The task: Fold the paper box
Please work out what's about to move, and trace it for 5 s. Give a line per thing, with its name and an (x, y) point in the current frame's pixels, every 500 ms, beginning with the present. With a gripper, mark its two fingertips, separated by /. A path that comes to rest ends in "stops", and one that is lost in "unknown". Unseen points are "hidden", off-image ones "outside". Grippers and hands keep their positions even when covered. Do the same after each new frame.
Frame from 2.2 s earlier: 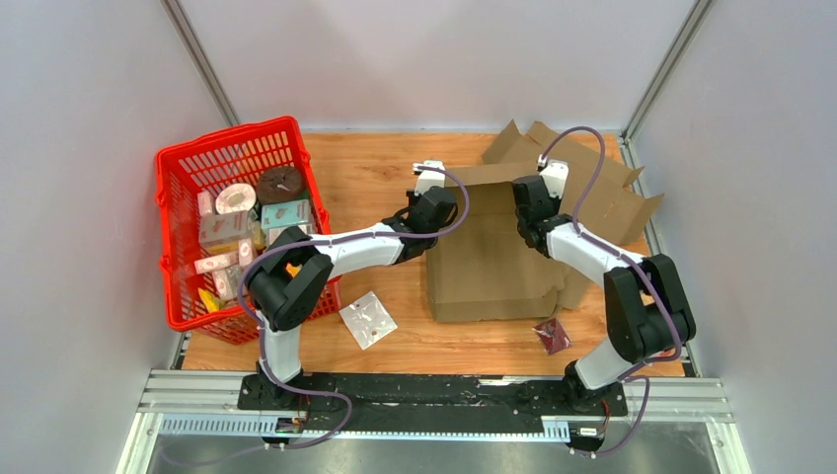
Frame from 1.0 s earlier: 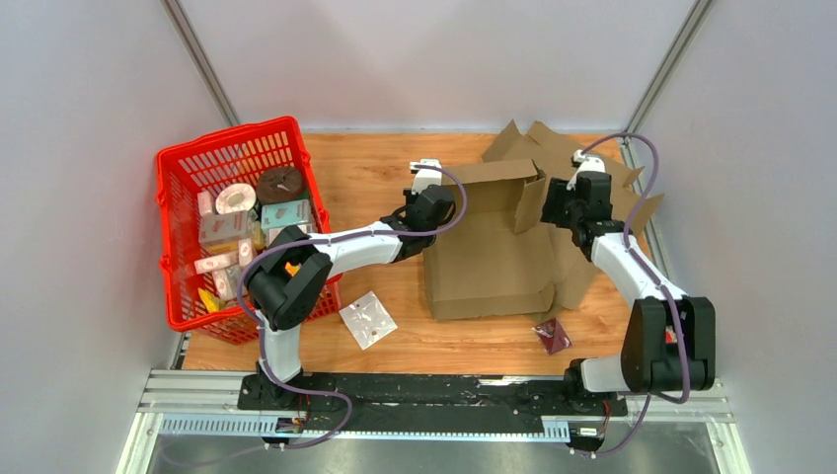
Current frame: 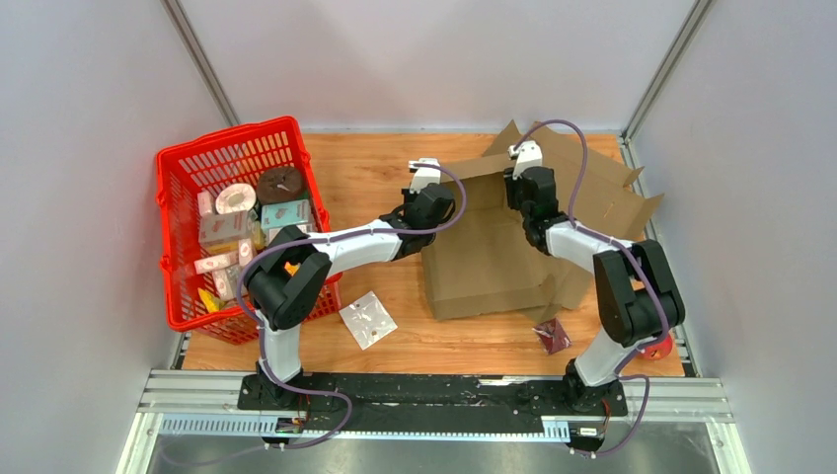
robot's left gripper: (419, 204)/(419, 204) (418, 203)/(418, 203) (416, 202)/(416, 202) (421, 203)/(421, 203) (420, 203)/(420, 203) (420, 203)/(420, 203) (408, 212)/(434, 215) (469, 278)/(486, 303) (485, 304)/(488, 328) (479, 302)/(479, 303) (480, 300)/(480, 300)
robot's right gripper: (512, 185)/(522, 183) (516, 183)/(517, 183) (518, 189)/(525, 192) (521, 196)/(522, 197) (515, 204)/(522, 207) (512, 207)/(530, 212) (534, 238)/(573, 252) (553, 248)/(590, 270) (621, 240)/(654, 268) (599, 244)/(633, 269) (582, 243)/(617, 268)

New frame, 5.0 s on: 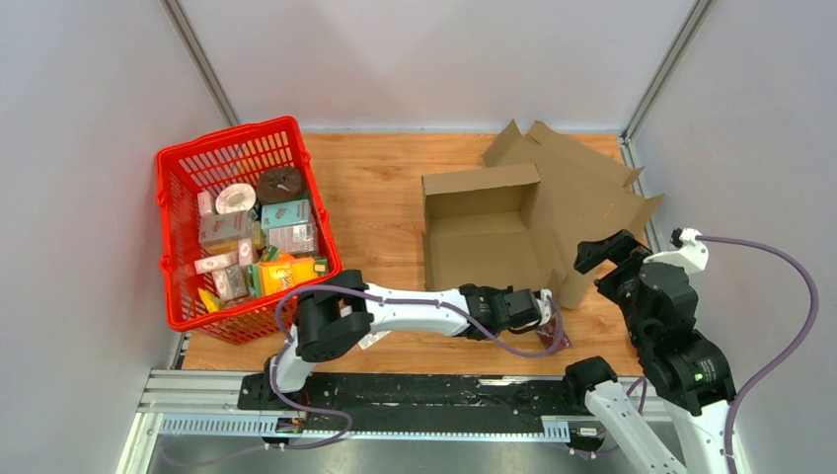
brown cardboard box: (490, 244) (458, 200) (438, 192) (442, 183) (442, 184) (443, 186) (442, 187) (440, 188) (434, 190) stops
small dark red packet: (553, 336) (553, 337) (552, 338) (552, 340) (552, 340) (542, 339) (528, 338) hidden hidden hidden (437, 227)
robot's left gripper: (480, 299)/(480, 299) (485, 242)/(485, 242) (465, 165)/(465, 165) (451, 141)/(451, 141) (451, 140)/(451, 140) (452, 146)/(452, 146) stops
robot's right gripper: (581, 244)/(617, 268) (563, 239)/(602, 258) (492, 265)/(529, 267) (478, 292)/(516, 296) (535, 314)/(569, 339) (531, 330)/(561, 350) (512, 333)/(530, 340) (460, 268)/(477, 268) (427, 220)/(462, 210) (454, 221)/(494, 215) (468, 203)/(496, 204)

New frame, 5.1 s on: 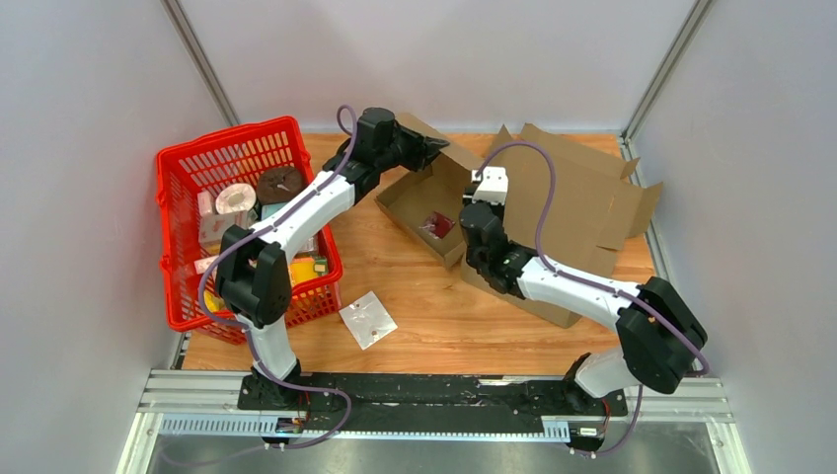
brown cardboard box: (433, 191) (449, 196) (459, 207) (458, 213) (454, 213) (450, 222) (455, 230) (460, 234) (462, 237) (463, 240) (462, 246)
small dark red packet: (437, 227) (446, 232) (455, 246) (457, 254) (455, 255) (451, 260) (457, 263) (463, 267) (467, 261) (469, 253) hidden
robot's left gripper: (447, 144)/(447, 143) (416, 142)/(429, 123) (385, 143)/(410, 151) (378, 162)/(399, 174) (392, 166)/(399, 169) (397, 178)/(397, 178) (400, 194)/(400, 194) (409, 198)/(409, 198) (415, 203)/(415, 203) (412, 223)/(412, 223) (414, 229)/(414, 229)
robot's right gripper: (480, 197)/(492, 198) (513, 184)/(513, 184) (527, 180)/(527, 180) (523, 186)/(523, 186) (517, 182)/(518, 182) (511, 194)/(511, 194) (514, 215)/(514, 215) (515, 215)/(516, 215) (518, 216)/(518, 216) (505, 235)/(530, 242) (508, 236)/(548, 244)

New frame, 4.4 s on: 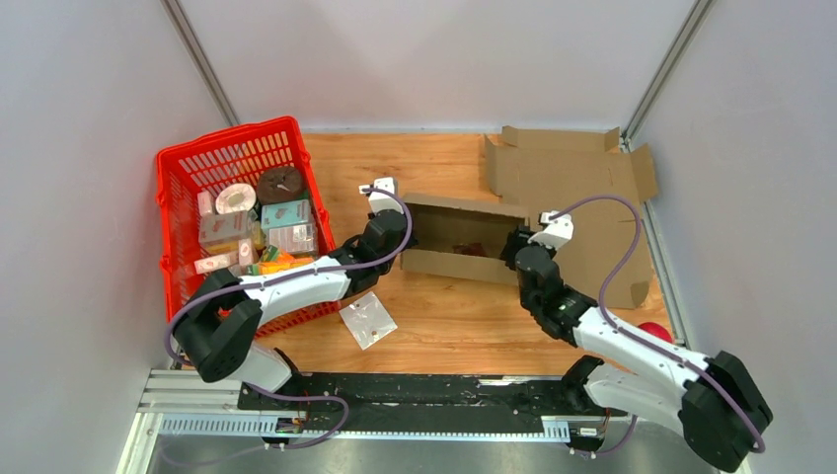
brown cardboard box: (463, 240) (462, 246) (462, 252) (464, 257) (467, 260) (469, 262) (470, 265) (472, 267) (468, 267) (473, 262) (478, 257)
robot's left gripper: (412, 222)/(412, 222) (414, 229)/(414, 229) (411, 234)/(411, 234) (402, 244)/(410, 244) (386, 281)/(400, 287) (431, 265)/(443, 270) (426, 287)/(436, 290) (429, 286)/(438, 289) (409, 269)/(428, 274) (396, 272)/(422, 274) (418, 258)/(441, 257)
robot's right gripper: (510, 234)/(527, 238) (511, 244)/(551, 252) (461, 225)/(480, 253) (464, 219)/(469, 233) (479, 260)/(489, 279) (485, 309)/(514, 323) (478, 247)/(490, 250) (503, 277)/(506, 280) (519, 248)/(535, 256) (525, 256)/(530, 259) (534, 256)/(537, 259)

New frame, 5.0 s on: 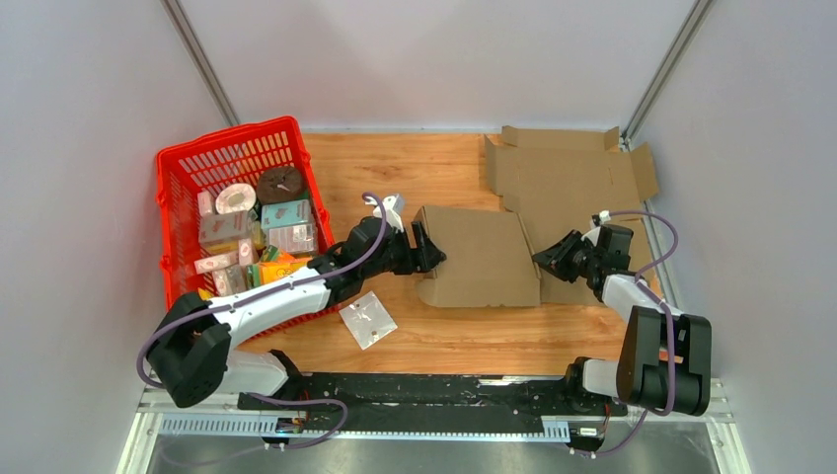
brown cardboard box: (479, 257) (481, 253) (482, 251) (483, 249) (484, 247) (480, 246) (464, 247) (448, 245) (449, 247) (456, 254) (472, 276)
robot's left gripper: (421, 257)/(443, 255) (420, 255)/(443, 251) (425, 256)/(448, 251) (422, 253)/(445, 246) (432, 251)/(454, 244) (433, 250)/(451, 244) (413, 253)/(430, 245) (400, 247)/(416, 235) (397, 250)/(412, 236) (381, 246)/(399, 234) (336, 209)/(358, 210)
robot's right gripper: (534, 256)/(537, 259) (535, 255)/(538, 258) (535, 255)/(538, 258) (537, 254)/(540, 258) (538, 254)/(541, 258) (534, 253)/(547, 266) (481, 254)/(514, 244) (430, 295)/(460, 262) (432, 273)/(454, 254) (441, 273)/(461, 256) (450, 264)/(472, 245)

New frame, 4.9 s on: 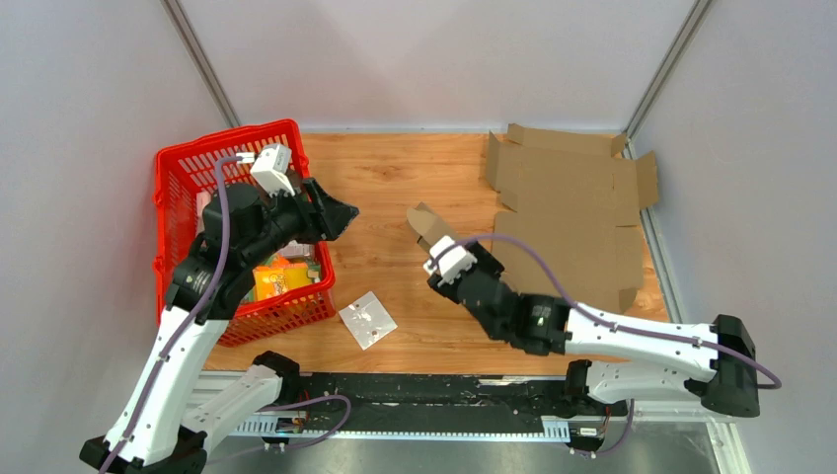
brown cardboard box: (471, 270) (478, 311) (483, 313) (483, 312) (477, 301) (469, 296) (465, 300) (464, 298) (465, 295) stops
robot's left gripper: (333, 209)/(357, 208) (376, 243)/(391, 249) (401, 235)/(415, 252) (412, 241)/(422, 258) (419, 249)/(419, 249) (408, 250)/(408, 250) (404, 260)/(404, 260) (404, 261)/(404, 261) (406, 259)/(406, 259) (408, 255)/(408, 255) (411, 253)/(411, 253)
robot's right gripper: (450, 268)/(472, 248) (457, 303)/(475, 282) (458, 306)/(477, 284) (457, 304)/(476, 283) (452, 298)/(472, 274) (446, 292)/(477, 267) (443, 287)/(476, 265) (440, 282)/(474, 262) (442, 276)/(475, 257) (445, 271)/(478, 254) (502, 285)/(545, 281)

